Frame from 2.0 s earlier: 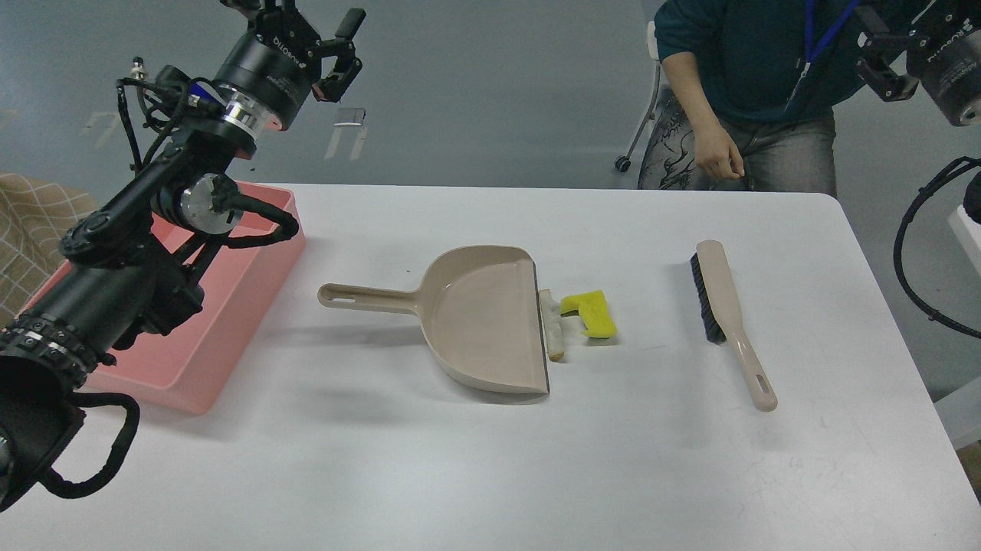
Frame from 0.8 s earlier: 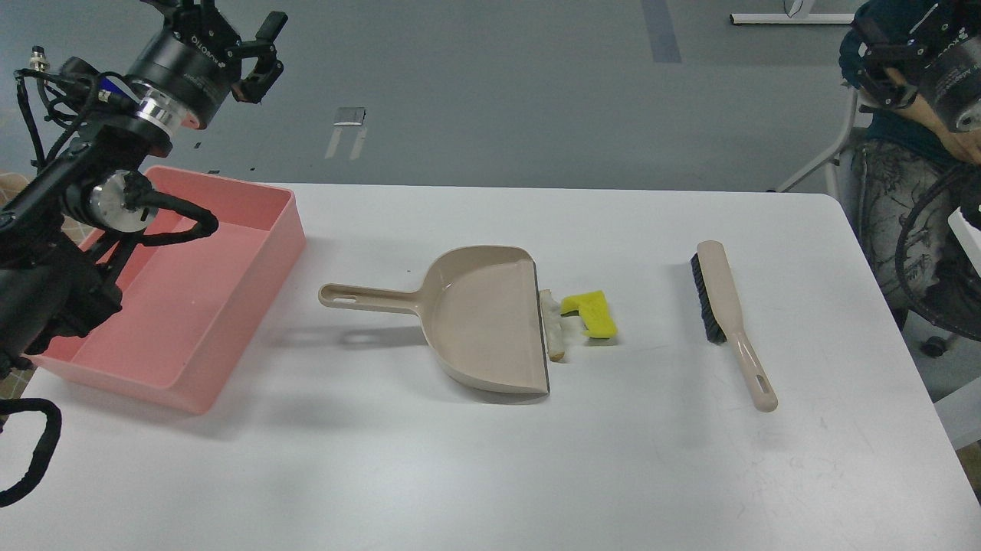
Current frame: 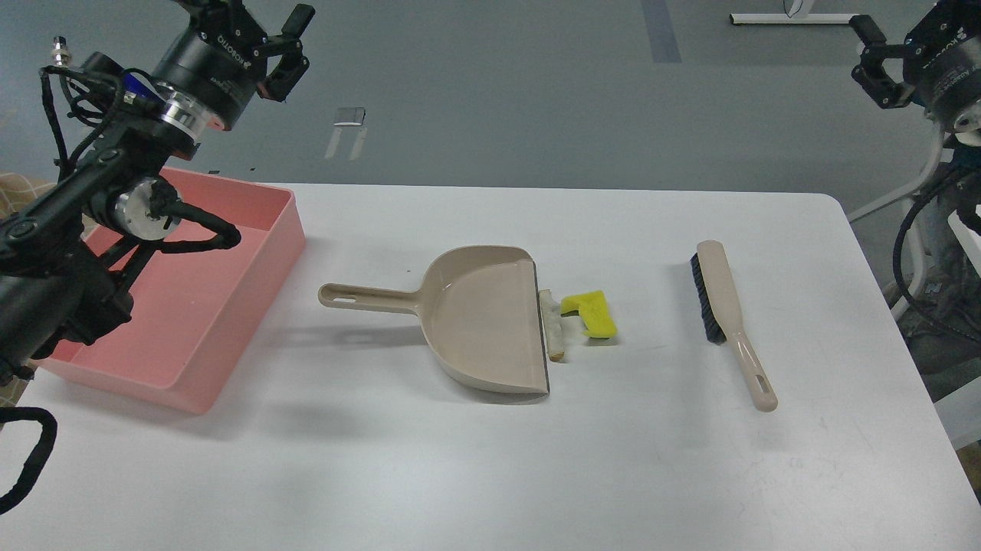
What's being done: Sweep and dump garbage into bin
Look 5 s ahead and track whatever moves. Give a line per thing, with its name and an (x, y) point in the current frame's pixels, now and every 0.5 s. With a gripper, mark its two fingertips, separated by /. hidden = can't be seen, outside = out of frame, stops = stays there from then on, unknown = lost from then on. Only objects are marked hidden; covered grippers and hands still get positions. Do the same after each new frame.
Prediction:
robot's left gripper: outside/(296, 0) outside (309, 21)/(335, 87) (348, 219)/(343, 253) (353, 302)/(338, 329) (349, 282)/(334, 312) (355, 278)/(340, 310) (358, 274)/(349, 291) (355, 284)/(355, 284) (351, 271)/(351, 271) (361, 270)/(361, 270)
robot's right gripper: outside/(864, 12) outside/(865, 16) outside/(864, 18) outside/(851, 36) outside/(847, 42) outside/(848, 44) outside/(848, 44) outside/(847, 44) outside/(844, 45) (910, 2)/(864, 81) (850, 224)/(888, 266)

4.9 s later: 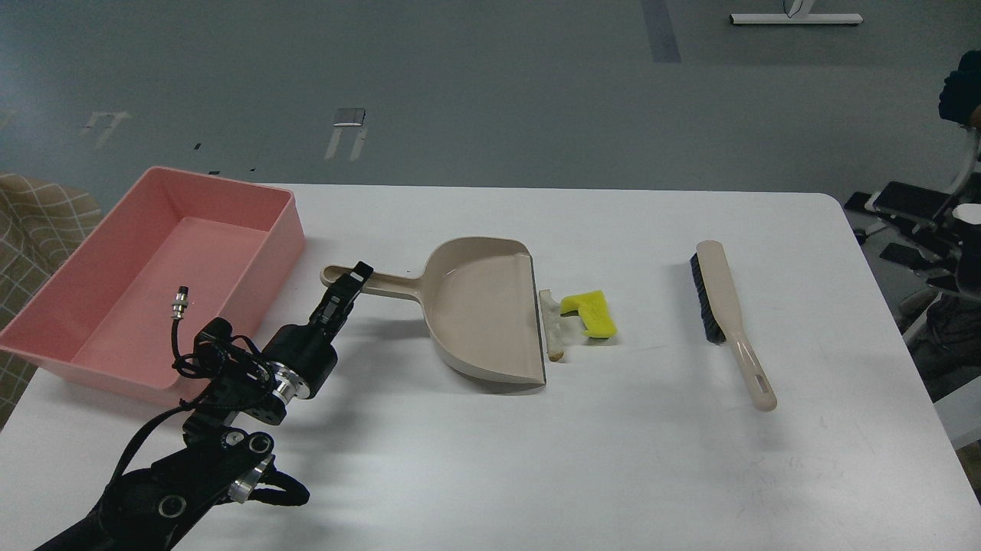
beige hand brush: (728, 317) (728, 317) (728, 317) (728, 317) (728, 317) (727, 316) (727, 315) (708, 299) (683, 301) (613, 321) (572, 297)
yellow and green sponge piece: (592, 314) (595, 314) (599, 315) (599, 315) (599, 315) (601, 316) (602, 317) (602, 317) (604, 317) (559, 320) (513, 328)
piece of white bread: (559, 324) (566, 326) (569, 326) (569, 326) (569, 326) (569, 326) (570, 326) (570, 326) (571, 326) (532, 331) (485, 338)
robot's left gripper: (357, 268)/(357, 268) (373, 270)/(373, 270) (373, 261)/(373, 261) (372, 261)/(372, 261) (372, 261)/(372, 261) (373, 260)/(373, 260) (373, 259)/(373, 259) (374, 259)/(374, 259) (376, 278)/(376, 278) stops
robot's right gripper: (854, 201)/(885, 248) (792, 312)/(845, 334) (751, 345)/(798, 359) (726, 365)/(770, 375) (718, 365)/(761, 375) (719, 358)/(751, 365) (742, 367)/(742, 367) (733, 332)/(733, 332) (698, 354)/(698, 354) (640, 370)/(640, 370) (583, 356)/(583, 356)

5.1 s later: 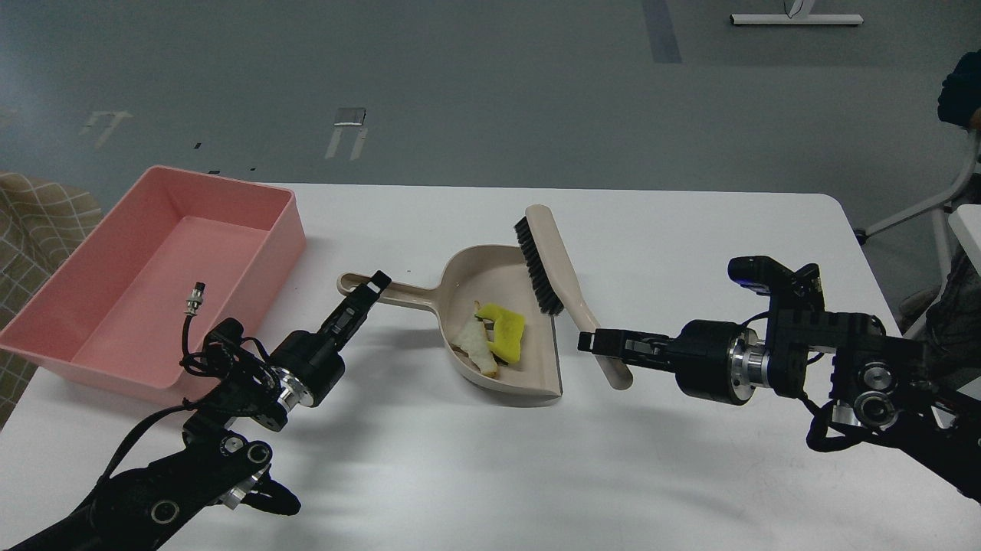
beige dustpan: (481, 315) (449, 246) (326, 121) (126, 119) (78, 111) (40, 92) (6, 68) (225, 107) (428, 197) (444, 292) (448, 298)
beige hand brush: (566, 288) (742, 266) (759, 306) (756, 309) (753, 311) (749, 311) (745, 311) (745, 308) (742, 301) (730, 292) (721, 299)
yellow and green sponge piece: (503, 331) (477, 262) (358, 133) (180, 133) (180, 164) (196, 201) (212, 236) stops
piece of white bread: (474, 340) (451, 274) (332, 155) (154, 156) (149, 186) (159, 219) (169, 251) hidden hidden (169, 251) (169, 251)
robot's left gripper: (377, 278)/(377, 278) (342, 233)/(342, 233) (184, 108)/(184, 108) outside outside outside outside outside (318, 161)/(318, 161) (336, 242)/(336, 242) (336, 259)/(335, 259)
robot's right gripper: (587, 335)/(587, 335) (752, 318)/(752, 318) (772, 356)/(772, 356) (769, 360)/(769, 360) (762, 362)/(762, 362) (762, 362)/(762, 362) (758, 362)/(758, 362) (754, 360)/(754, 360) (759, 352)/(759, 352) (737, 345)/(737, 345) (727, 351)/(727, 351)

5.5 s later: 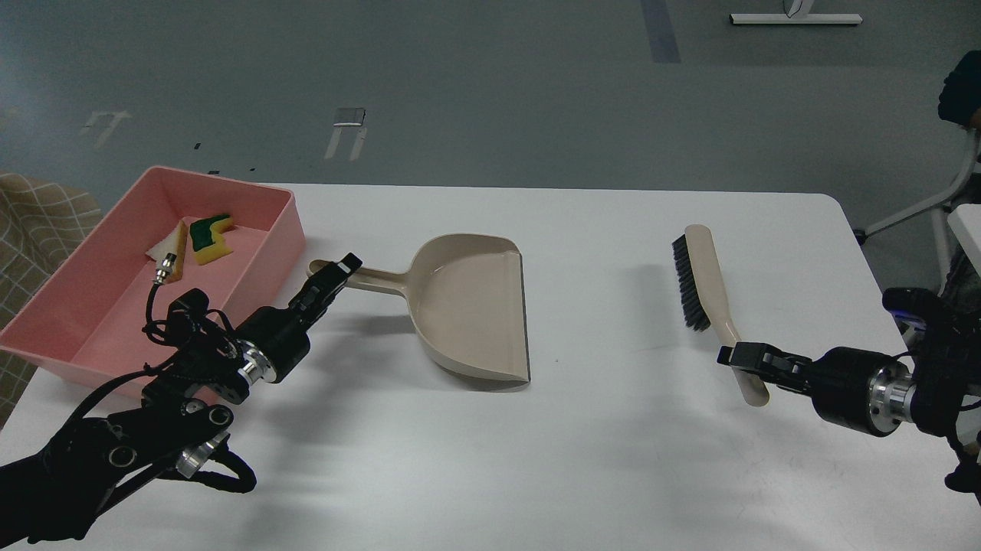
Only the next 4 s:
beige hand brush: (713, 306) (712, 322) (712, 332) stops
robot's left gripper: (349, 250)/(331, 279) (351, 249)/(332, 281) (352, 255)/(333, 286) (362, 272)/(342, 302) (346, 290)/(327, 319) (300, 252)/(283, 282) (201, 0)/(214, 58) outside/(328, 56) (327, 49)/(364, 105)
robot's right gripper: (725, 358)/(725, 358) (729, 371)/(730, 371) (723, 372)/(742, 384) (723, 369)/(765, 393) (777, 356)/(821, 384) (841, 264)/(879, 302) (939, 24)/(949, 87) outside/(756, 40) (748, 14)/(702, 72)

